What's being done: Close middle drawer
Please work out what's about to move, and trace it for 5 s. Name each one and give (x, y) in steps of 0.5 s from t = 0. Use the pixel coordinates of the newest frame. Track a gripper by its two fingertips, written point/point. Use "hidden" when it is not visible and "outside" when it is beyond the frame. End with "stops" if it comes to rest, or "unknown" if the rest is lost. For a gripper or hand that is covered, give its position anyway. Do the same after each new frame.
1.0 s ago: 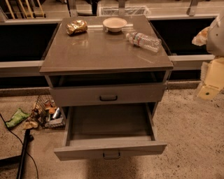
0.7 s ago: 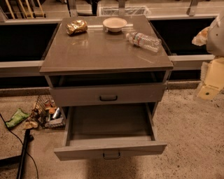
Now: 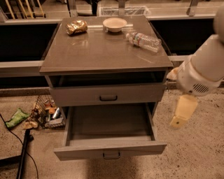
robot gripper with tan fingers: (168, 77)/(173, 127) (150, 104)/(151, 150) (141, 117)/(143, 161) (138, 123)/(141, 165) (135, 129)/(139, 169) (132, 144)/(135, 168) (130, 159)/(131, 162) (129, 158)/(130, 161) (129, 157)/(130, 160) (129, 155)/(130, 162) (129, 152)/(131, 167)

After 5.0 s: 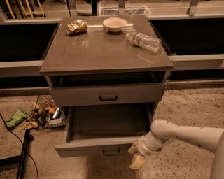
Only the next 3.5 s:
gray drawer with black handle: (110, 129) (110, 124) (110, 119) (110, 118) (110, 116) (109, 110) (109, 108) (109, 107)
robot gripper with tan fingers: (129, 152)/(131, 167) (130, 142)/(134, 170) (129, 134)/(132, 162) (129, 133)/(131, 149) (129, 131)/(130, 136) (130, 121)/(132, 141) (131, 116)/(133, 143) (132, 115)/(134, 144)

